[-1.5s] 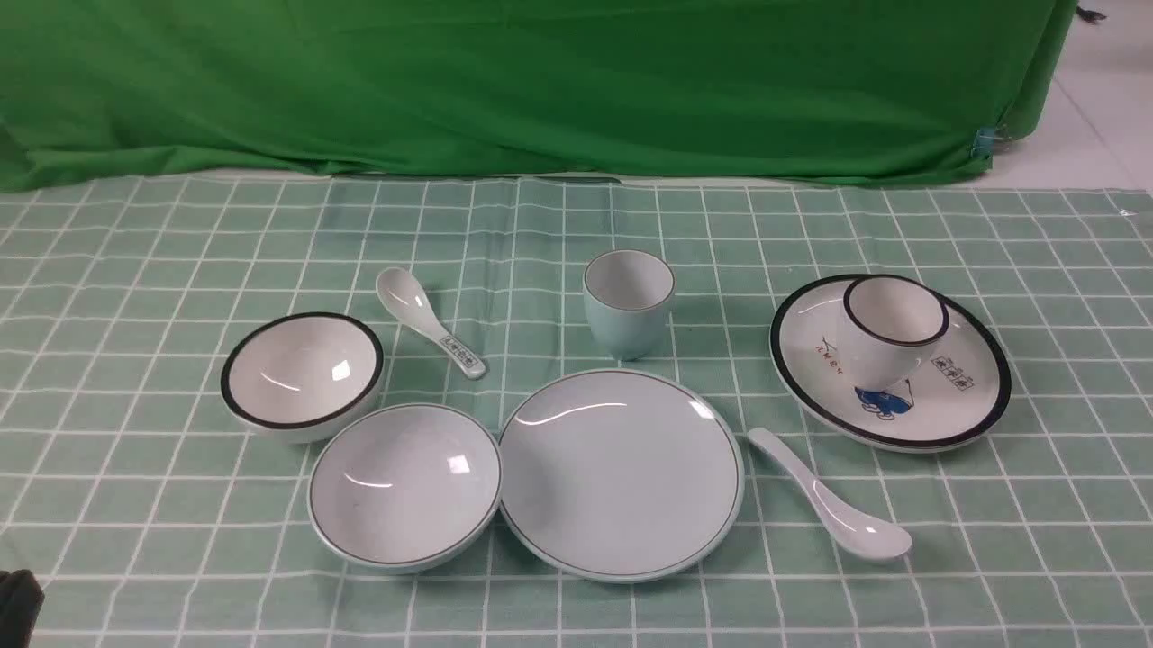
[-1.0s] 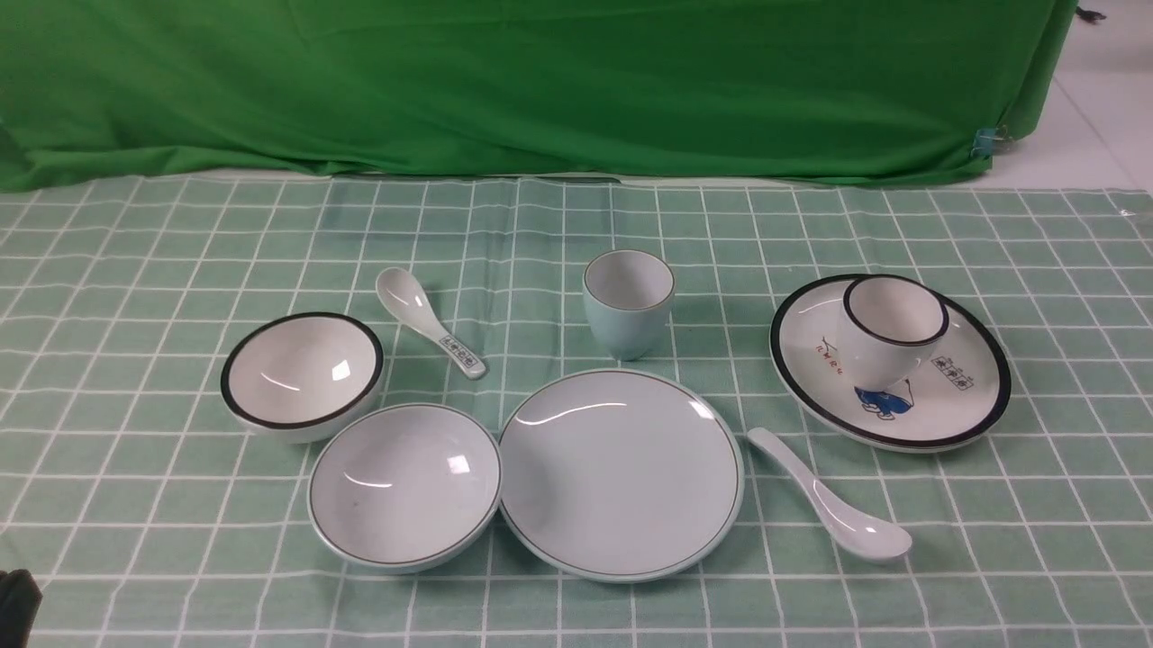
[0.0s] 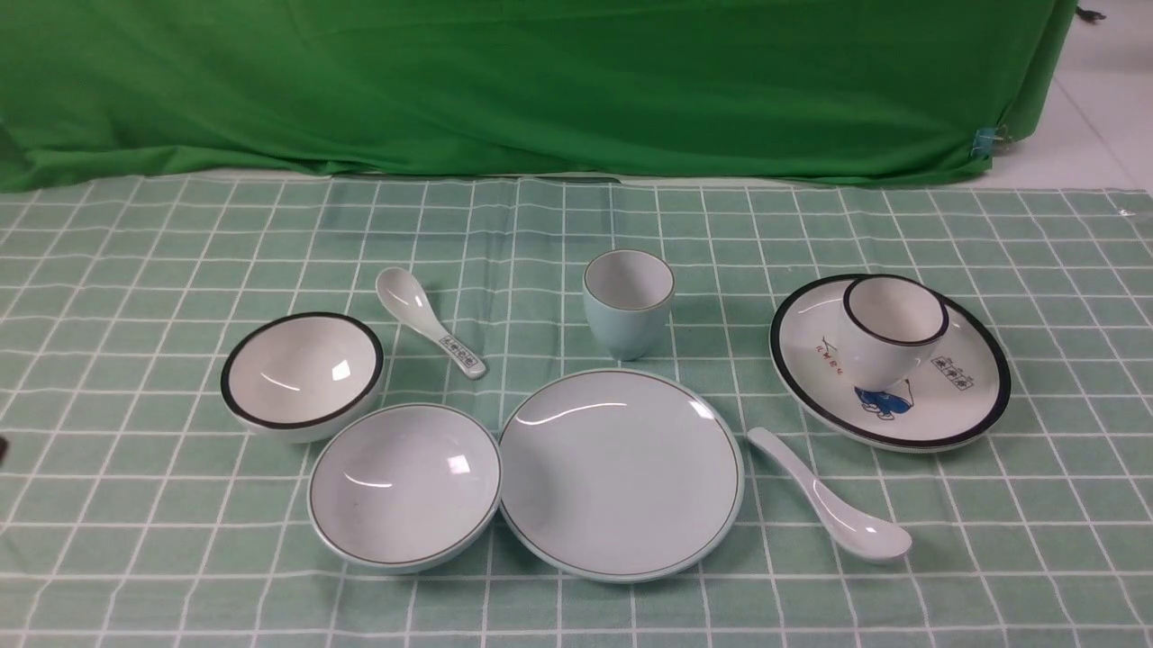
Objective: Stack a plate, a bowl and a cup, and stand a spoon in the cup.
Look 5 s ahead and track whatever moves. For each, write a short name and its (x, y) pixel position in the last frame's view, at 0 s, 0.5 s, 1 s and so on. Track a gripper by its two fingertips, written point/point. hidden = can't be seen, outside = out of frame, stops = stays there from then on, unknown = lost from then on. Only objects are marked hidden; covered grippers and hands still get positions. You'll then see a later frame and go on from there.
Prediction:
pale blue bowl: (405, 486) (405, 486) (405, 486) (405, 486) (405, 486) (405, 481) (484, 465) (564, 450) (618, 441) stops
robot's left gripper: outside (351, 502)/(354, 503) (402, 499)/(404, 501) (438, 482)/(457, 514) (432, 519)/(450, 569) (457, 544)/(460, 551) (646, 449)/(647, 452) (638, 505)/(639, 509) (649, 484)/(671, 540) (560, 347)/(561, 348) (363, 463)/(363, 463)
robot's right gripper: outside outside outside outside (1145, 584)/outside (1143, 570)/outside (1141, 559)/outside (1140, 558)/outside (1015, 577)/(1070, 536) (836, 499)/(880, 470) (644, 330)/(678, 297)

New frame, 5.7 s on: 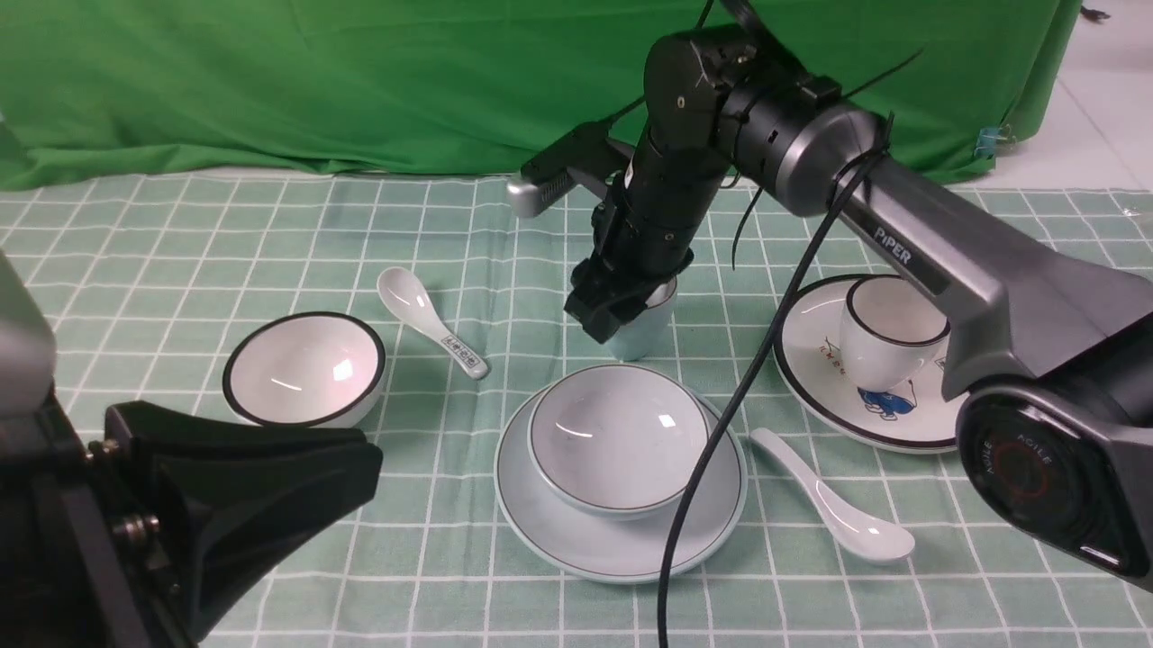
pale blue cup: (632, 306) (642, 253) (652, 388) (632, 432) (623, 427) stops
plain white ceramic spoon: (834, 500) (834, 500) (834, 500) (834, 500) (834, 500) (834, 500) (834, 500) (843, 496) (835, 444) (636, 312) (606, 334)
robot's left gripper: (360, 466)/(361, 467) (351, 456)/(353, 458) (341, 484)/(342, 485) (340, 489)/(341, 491) (339, 493)/(340, 495) (343, 476)/(344, 477) (349, 466)/(351, 468) stops
robot's right gripper: (596, 331)/(626, 301) (610, 290)/(617, 284) (617, 404)/(625, 395) (589, 454)/(596, 445) (566, 411)/(619, 357) (824, 496)/(857, 465) (789, 495)/(823, 463) (776, 496)/(807, 469) (809, 423)/(827, 410) (611, 279)/(634, 266) (588, 294)/(609, 284)

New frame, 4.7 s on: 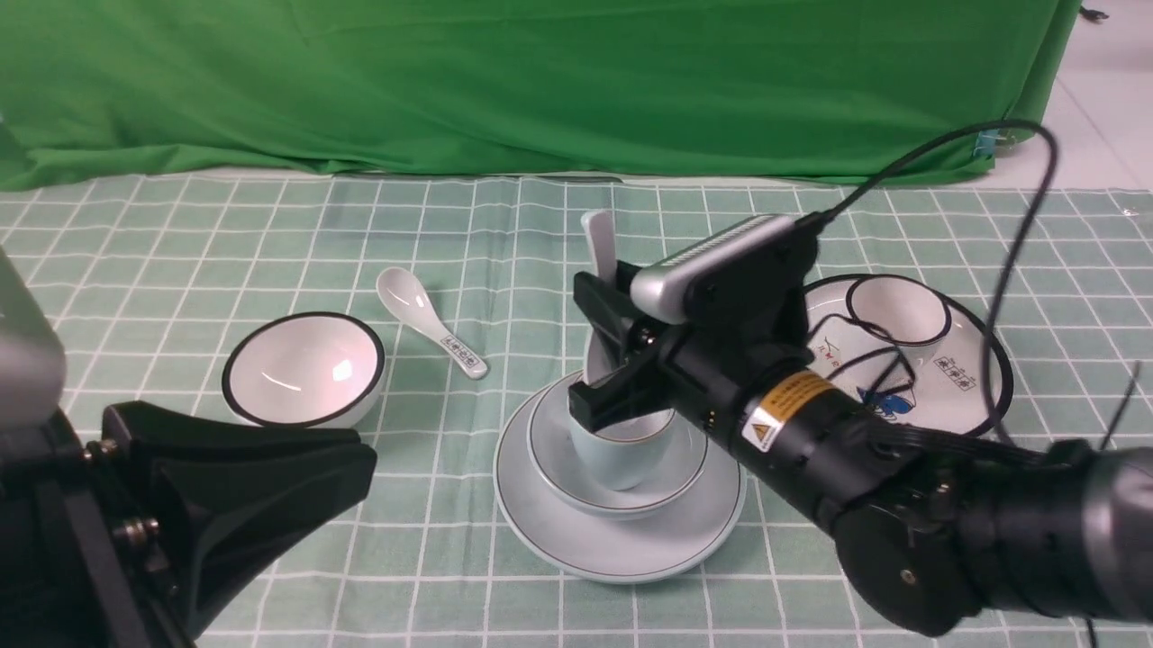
plain white ceramic spoon: (607, 317) (605, 346) (603, 367) stops
robot's left gripper: (354, 464)/(356, 466) (352, 461)/(353, 463) (329, 458)/(330, 460) (213, 509)/(215, 511) (294, 642)/(295, 644) outside outside outside (171, 526)/(173, 527) (48, 590)/(51, 590) (45, 585)/(48, 585)
robot's right gripper: (585, 287)/(607, 276) (586, 316)/(607, 306) (571, 295)/(617, 272) (808, 491)/(824, 475) (910, 537)/(913, 534) outside outside outside outside outside outside

